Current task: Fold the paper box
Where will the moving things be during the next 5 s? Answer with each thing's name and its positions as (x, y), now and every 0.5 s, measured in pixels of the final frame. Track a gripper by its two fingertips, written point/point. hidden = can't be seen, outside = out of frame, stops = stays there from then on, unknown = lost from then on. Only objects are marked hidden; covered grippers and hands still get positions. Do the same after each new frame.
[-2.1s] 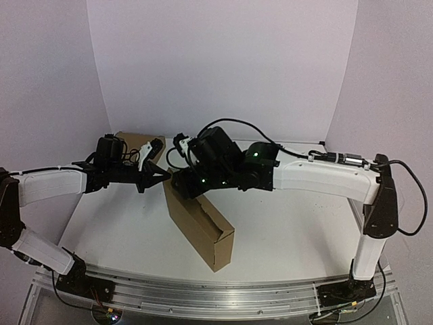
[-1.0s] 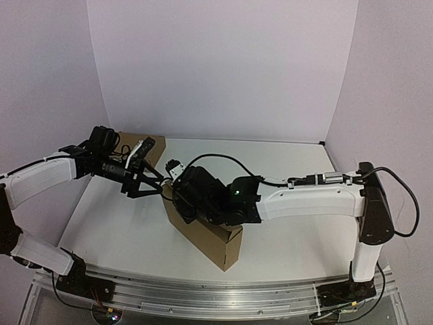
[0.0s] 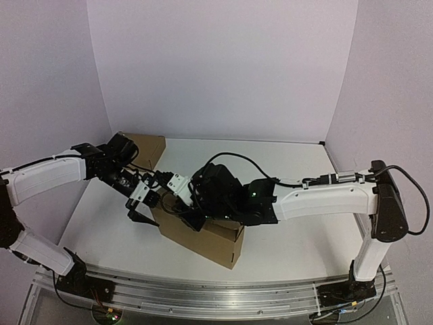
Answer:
brown cardboard box: (200, 226) (201, 226) (202, 226) (203, 225) (202, 222) (204, 219) (203, 219) (203, 216) (198, 220) (192, 225) (187, 228)
robot's left gripper: (176, 194)/(159, 224) (178, 198)/(169, 216) (176, 201)/(171, 210) (177, 202)/(173, 211) (178, 202)/(174, 211) (179, 197)/(176, 205) (180, 196)/(177, 203) (179, 195)/(177, 202) (172, 198)/(166, 222) (149, 189)/(153, 197) (141, 251)/(131, 265)
robot's right gripper: (174, 210)/(178, 205) (174, 215)/(178, 207) (192, 192)/(211, 178) (245, 212)/(268, 221) (241, 218)/(249, 226) (238, 222)/(246, 230) (232, 227)/(242, 235) (238, 222)/(243, 225) (235, 231)/(239, 229) (244, 241)/(251, 237) (231, 236)/(246, 225)

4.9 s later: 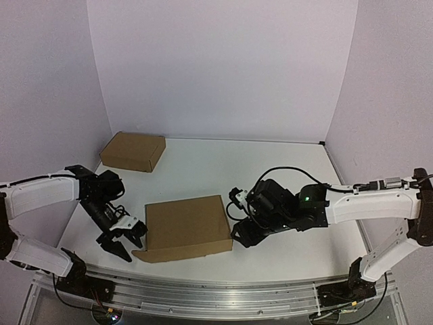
brown cardboard box: (187, 228) (187, 228) (189, 229) (193, 230) (198, 231) (203, 232) (207, 232) (206, 228) (205, 225) (202, 216) (204, 199)
robot's left gripper: (141, 246)/(131, 259) (149, 220)/(138, 242) (164, 218)/(149, 239) (198, 235)/(181, 260) (165, 205)/(153, 232) (159, 227)/(144, 252) (187, 246)/(172, 265) (186, 241)/(171, 262) (185, 238)/(169, 262) (186, 213)/(173, 246) (189, 177)/(176, 216)
robot's right gripper: (232, 236)/(247, 227) (226, 235)/(247, 230) (214, 216)/(232, 217) (212, 167)/(230, 171) (231, 216)/(250, 217) (216, 270)/(233, 246) (226, 275)/(250, 258) (253, 266)/(275, 253) (249, 261)/(259, 256) (242, 231)/(242, 231) (240, 204)/(240, 204)

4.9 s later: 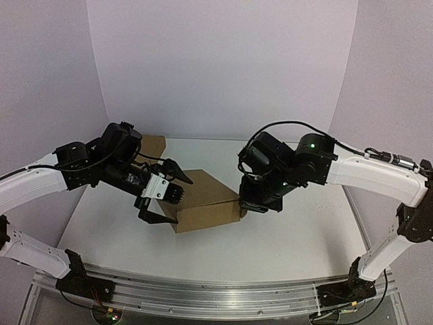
brown cardboard box: (200, 200) (231, 189) (242, 193) (224, 195) (218, 202) (206, 203) (194, 203) (191, 206) stops
robot's left gripper: (191, 182)/(177, 220) (153, 151)/(147, 186) (205, 175)/(190, 207) (210, 166)/(196, 200) (212, 182)/(194, 211) (204, 188)/(191, 207) (194, 183)/(191, 201) (195, 185)/(193, 202) (195, 186)/(193, 203) (194, 187)/(191, 205) (193, 190)/(187, 210)
robot's right gripper: (242, 207)/(243, 207) (232, 198)/(233, 198) (228, 195)/(228, 195) (222, 197)/(222, 198) (217, 199)/(218, 199) (216, 184)/(231, 193) (250, 152)/(266, 164) (232, 157)/(246, 172) (214, 157)/(228, 174) (213, 165)/(228, 179) (215, 171)/(233, 186)

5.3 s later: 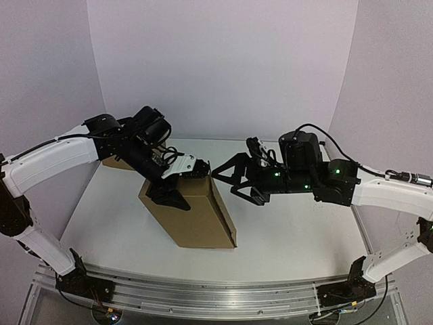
robot's left gripper: (195, 189)/(189, 209) (196, 190)/(187, 213) (196, 193)/(186, 215) (194, 186)/(180, 216) (183, 184)/(172, 206) (178, 181)/(171, 200) (180, 178)/(174, 198) stops
robot's right gripper: (212, 174)/(231, 191) (240, 208)/(256, 194) (207, 235)/(219, 202) (206, 224)/(214, 205) (214, 225)/(223, 206) (228, 208)/(246, 183) (234, 174)/(251, 179) (233, 171)/(245, 180) (244, 169)/(254, 180) (223, 180)/(239, 192) (223, 187)/(234, 194)

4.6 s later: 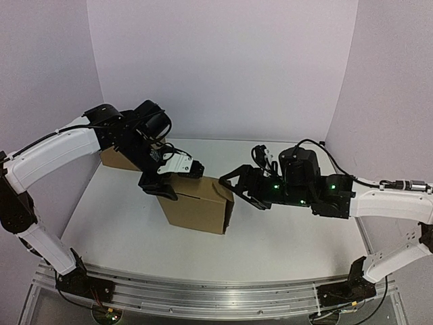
robot's right gripper: (220, 181)/(236, 192) (225, 188)/(235, 194) (224, 197)/(240, 203) (232, 201)/(236, 202) (236, 203)/(237, 203) (241, 209)/(241, 209) (242, 211)/(242, 210) (240, 207)/(241, 207) (238, 199)/(238, 199) (236, 191)/(239, 192) (257, 190)/(270, 192)

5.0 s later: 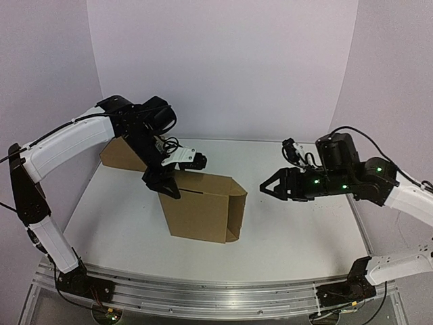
brown cardboard box: (200, 205) (202, 205) (192, 202) (200, 205) (200, 207) (204, 201) (210, 191) (218, 183) (224, 184) (219, 202) (208, 215)
robot's left gripper: (185, 181)/(179, 198) (186, 180)/(181, 197) (180, 179)/(179, 195) (187, 181)/(185, 198) (184, 181)/(182, 197) (188, 174)/(184, 189) (189, 160)/(179, 179) (189, 159)/(182, 177) (179, 140)/(178, 172) (165, 163)/(169, 190) (165, 192)/(169, 212)
robot's right gripper: (261, 188)/(274, 190) (317, 198)/(318, 198) (224, 225)/(224, 225) (287, 202)/(287, 203) (227, 217)/(227, 217) (256, 177)/(274, 167) (235, 194)/(240, 163) (225, 193)/(229, 175) (235, 187)/(244, 170) (214, 229)/(220, 201) (191, 238)/(201, 209)

